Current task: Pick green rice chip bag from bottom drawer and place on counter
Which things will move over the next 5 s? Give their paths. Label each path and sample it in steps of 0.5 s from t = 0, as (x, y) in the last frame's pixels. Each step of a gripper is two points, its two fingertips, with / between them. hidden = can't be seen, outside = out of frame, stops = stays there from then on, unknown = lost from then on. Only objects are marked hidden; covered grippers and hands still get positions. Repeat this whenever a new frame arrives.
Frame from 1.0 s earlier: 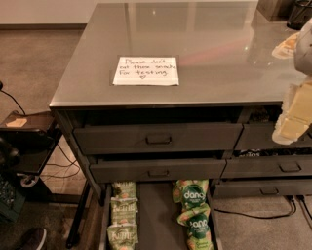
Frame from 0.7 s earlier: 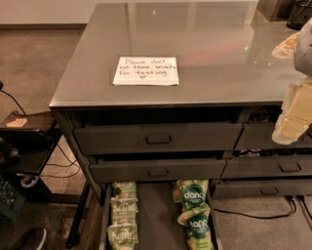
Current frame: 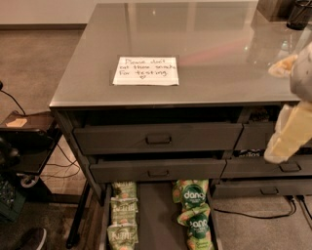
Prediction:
robot gripper: (269, 71)/(271, 160) (251, 103)/(249, 187) (234, 132)/(232, 208) (226, 152)/(225, 221) (222, 159)/(223, 226) (215, 169)/(219, 232) (202, 178)/(209, 235) (204, 181)/(210, 237) (203, 187)/(209, 238) (198, 192)/(205, 240) (197, 195)/(204, 241)

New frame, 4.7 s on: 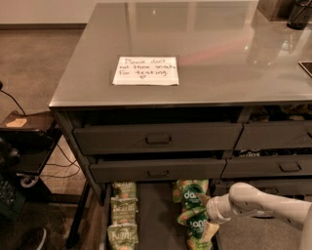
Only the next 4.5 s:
green rice chip bag: (197, 225) (197, 225) (197, 225) (197, 225) (196, 225) (195, 225) (195, 225) (194, 230) (193, 235) (192, 232)
robot gripper: (196, 194)/(203, 241) (197, 196)/(204, 241) (198, 197)/(205, 241) (197, 199)/(203, 241) (197, 202)/(202, 240) (198, 205)/(202, 238) (198, 208)/(202, 237) (198, 213)/(201, 237) (198, 217)/(201, 236) (197, 215)/(199, 234)

